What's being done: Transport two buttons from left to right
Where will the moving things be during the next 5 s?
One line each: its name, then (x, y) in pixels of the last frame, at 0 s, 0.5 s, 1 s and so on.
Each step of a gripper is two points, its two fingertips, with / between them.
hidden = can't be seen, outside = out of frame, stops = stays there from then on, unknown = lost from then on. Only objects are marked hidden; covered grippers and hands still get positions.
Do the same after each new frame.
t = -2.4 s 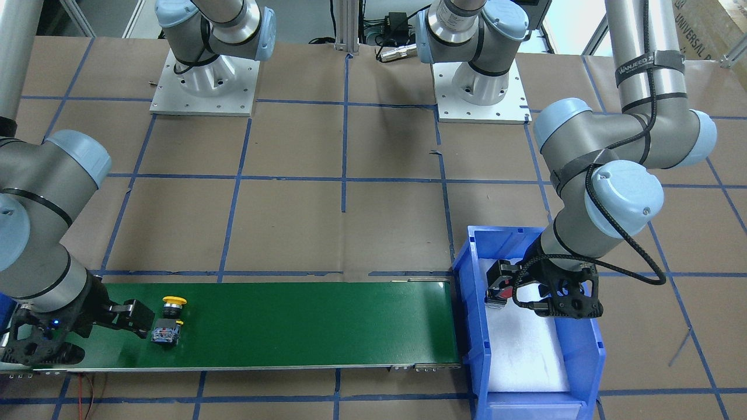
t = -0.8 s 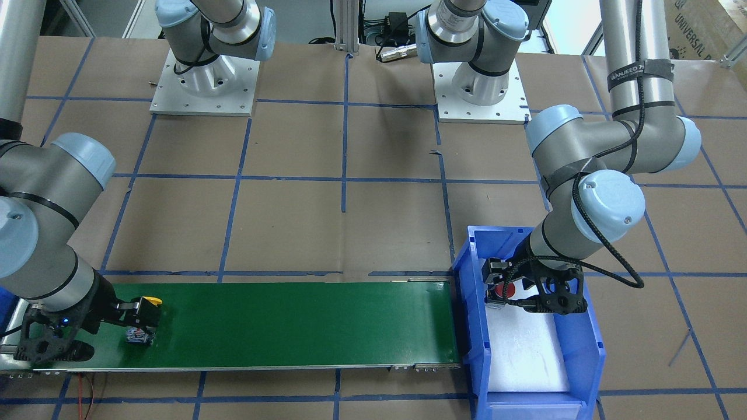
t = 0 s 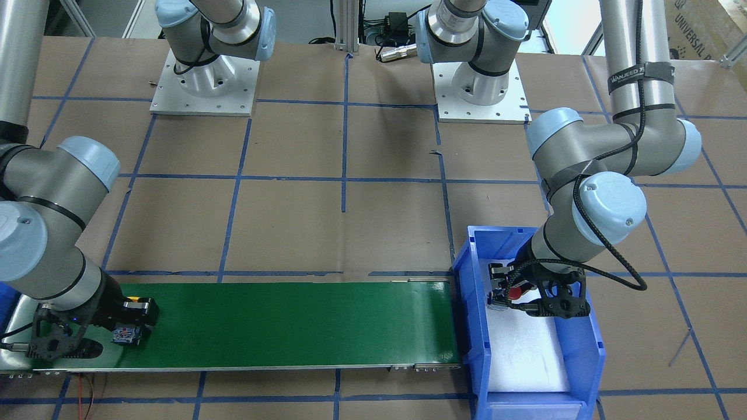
red-capped push button: (505, 294) (527, 273) (549, 252) (505, 264) (444, 285) (420, 303) (407, 311) stops
robot's left gripper: (518, 289)/(499, 289) (533, 287)/(512, 288) (569, 244)/(544, 245) (525, 237)/(498, 239) (461, 272)/(436, 274) (433, 297)/(408, 299) (420, 305)/(396, 306) stops
robot's right gripper: (154, 325)/(111, 325) (137, 330)/(112, 330) (27, 320)/outside outside outside outside outside outside outside outside outside

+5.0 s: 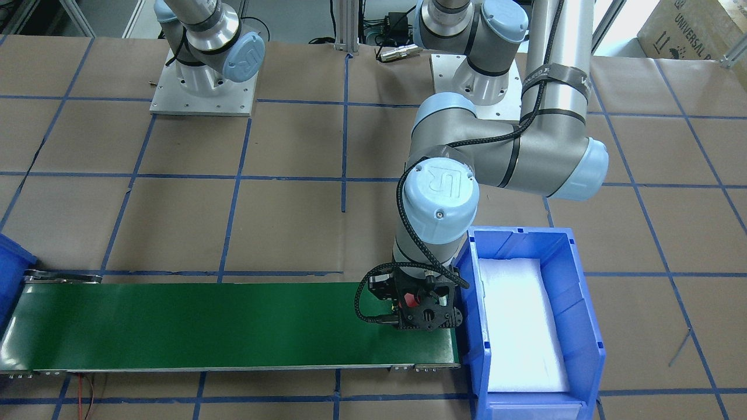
red-capped push button: (410, 307) (400, 308) (391, 309) (382, 309) (375, 309) (367, 309) (358, 309) (350, 309) (342, 309) (335, 309) (327, 309)
robot's left gripper: (420, 299)/(398, 301) (426, 297)/(392, 299) (442, 285)/(389, 288) (491, 236)/(433, 240) (546, 190)/(491, 198) (548, 177)/(493, 185) (557, 176)/(503, 185) stops
robot's right gripper: outside (32, 225)/outside (114, 190)/(53, 185) (166, 165)/(107, 159) (174, 159)/(117, 152) (177, 159)/(120, 152) (177, 159)/(120, 152) (176, 159)/(119, 152) (175, 161)/(118, 154) stops

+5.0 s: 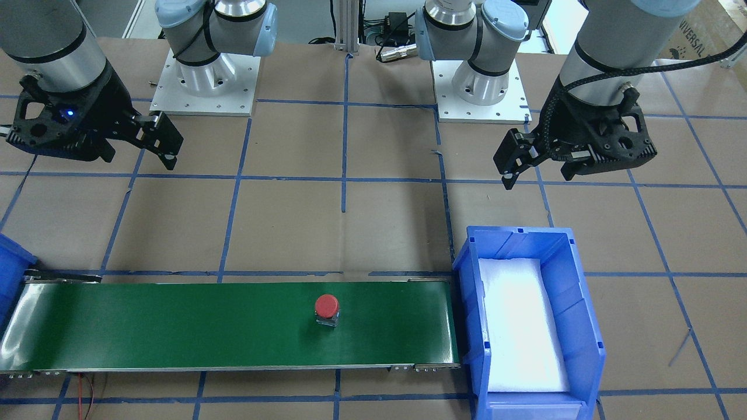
red-capped push button: (327, 309) (318, 309) (310, 309) (302, 310) (293, 310) (285, 310) (278, 310) (270, 310) (262, 310) (253, 310) (245, 310)
robot's right gripper: (171, 165)/(115, 158) (173, 165)/(116, 158) (174, 165)/(117, 158) (174, 166)/(117, 159) (172, 166)/(114, 159) (167, 168)/(110, 161) (169, 168)/(112, 161) (168, 168)/(111, 161) (135, 178)/(76, 169) (88, 235)/(28, 228) (95, 310)/(40, 304)

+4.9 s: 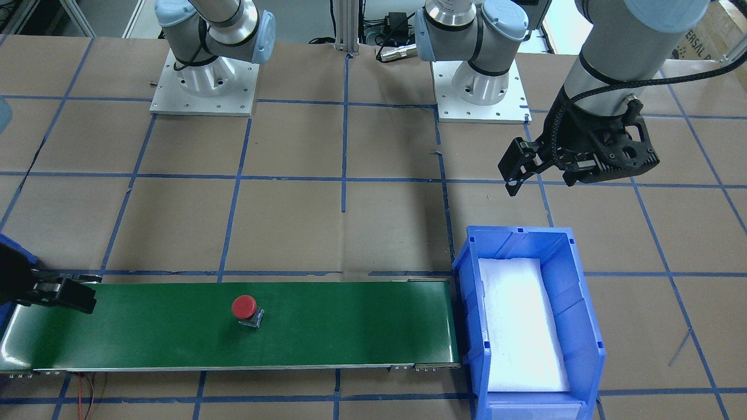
red-capped push button: (246, 310) (239, 310) (231, 310) (222, 310) (214, 310) (205, 311) (196, 312) (188, 312) (181, 312) (172, 312) (164, 313)
robot's right gripper: (90, 303)/(33, 296) (112, 311)/(58, 306) (123, 311)/(71, 306) (122, 313)/(70, 309) (129, 315)/(73, 314) (156, 314)/(99, 315) (161, 317)/(105, 317) (165, 315)/(110, 315) (166, 315)/(111, 314) (168, 315)/(113, 314) (172, 315)/(118, 315)

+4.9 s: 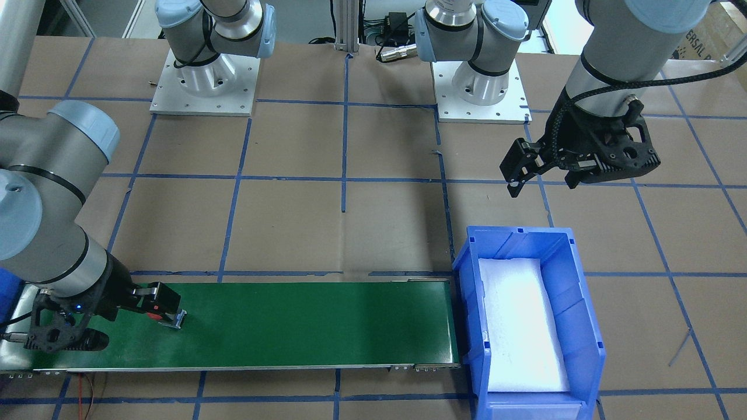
red-capped push button: (166, 313) (157, 313) (148, 313) (121, 313) hidden hidden hidden hidden hidden hidden hidden
robot's right gripper: (171, 315)/(117, 315) (176, 312)/(124, 311) (173, 311)/(125, 309) (147, 310)/(127, 309) (32, 304)/(9, 301) outside outside outside outside outside outside

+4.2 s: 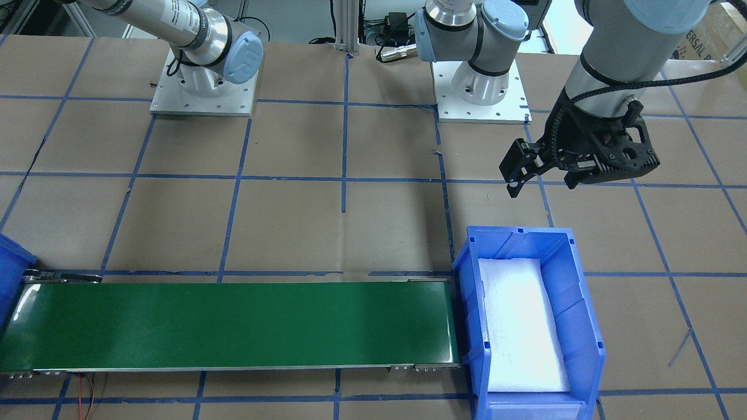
robot's right gripper: outside outside outside outside outside outside (139, 181)/(75, 178) (183, 182)/(120, 182) stops

